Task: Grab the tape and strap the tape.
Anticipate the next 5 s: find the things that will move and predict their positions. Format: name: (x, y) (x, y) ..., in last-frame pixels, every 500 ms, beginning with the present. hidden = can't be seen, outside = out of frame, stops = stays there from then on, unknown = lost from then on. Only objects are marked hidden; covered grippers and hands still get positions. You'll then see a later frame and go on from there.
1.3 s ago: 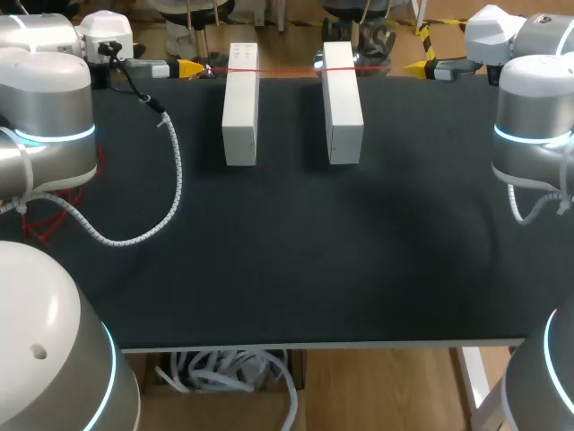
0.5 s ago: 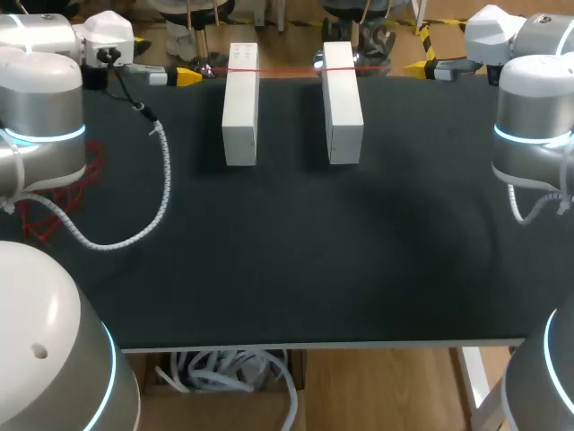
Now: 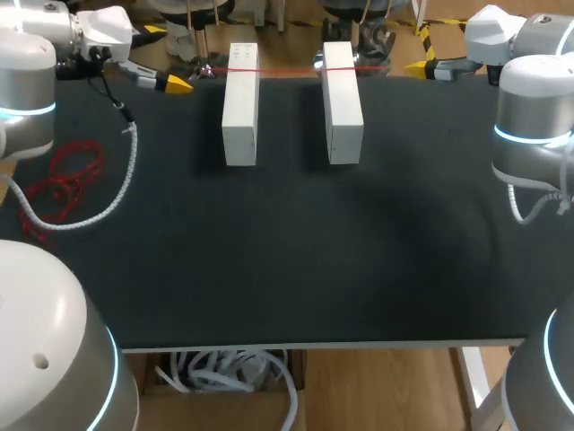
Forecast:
robot's left gripper: (177, 58) (173, 57) (182, 59) (190, 61) (200, 63) (205, 64) (206, 65) (208, 66) (210, 57) (212, 45) (211, 39)

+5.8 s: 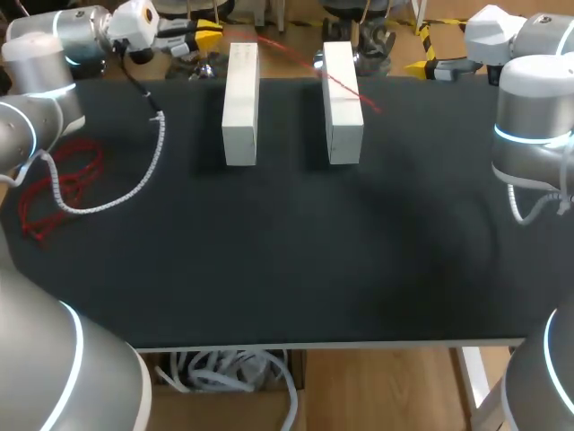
thin red strap: (302, 60) (323, 46) (331, 48) (332, 48) (338, 49) (352, 62) (358, 65) (361, 57) stops
robot's left gripper: (216, 31) (233, 18) (242, 19) (242, 21) (249, 20) (262, 31) (264, 34) (265, 34) (265, 35) (266, 34) (270, 32)

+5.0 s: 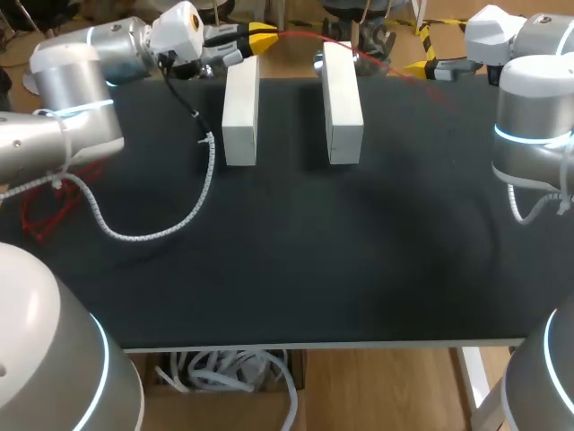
robot's right gripper: (434, 47) (438, 44) (457, 45) (465, 76) (457, 103) (452, 104) (435, 97) (427, 100) (425, 95) (427, 92) (436, 101)

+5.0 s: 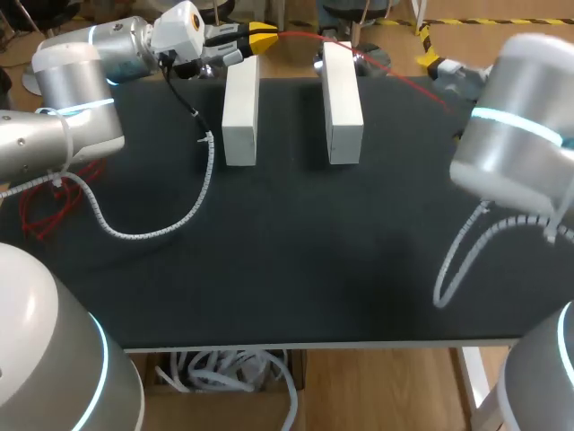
robot's right gripper: (436, 101) (428, 100) (436, 103) (442, 111) (439, 108) (439, 110) (443, 103) (436, 109) (425, 106) (417, 103) (421, 83)

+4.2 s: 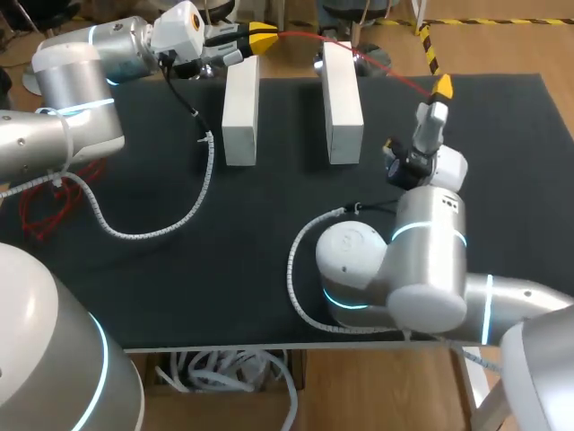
thin red strap: (363, 56) (363, 56) (363, 56) (363, 56) (363, 56) (363, 56) (364, 56) (367, 56) (368, 63) (369, 52) (370, 45)
robot's right gripper: (418, 110) (418, 96) (419, 80) (422, 82) (432, 82) (439, 80) (439, 82) (438, 83) (439, 86) (441, 75) (441, 74)

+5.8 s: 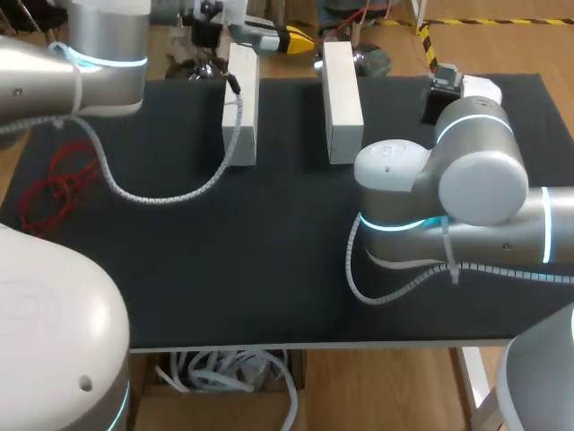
thin red strap: (378, 11) (381, 12) (381, 14) (380, 16) (382, 18) (388, 51) (395, 83) (397, 83) (397, 83) (393, 82) (389, 79)
robot's right gripper: (441, 74) (441, 74) (441, 74) (441, 74) (439, 60) (450, 46) (455, 52) (458, 52) (457, 53) (450, 47) (445, 36)

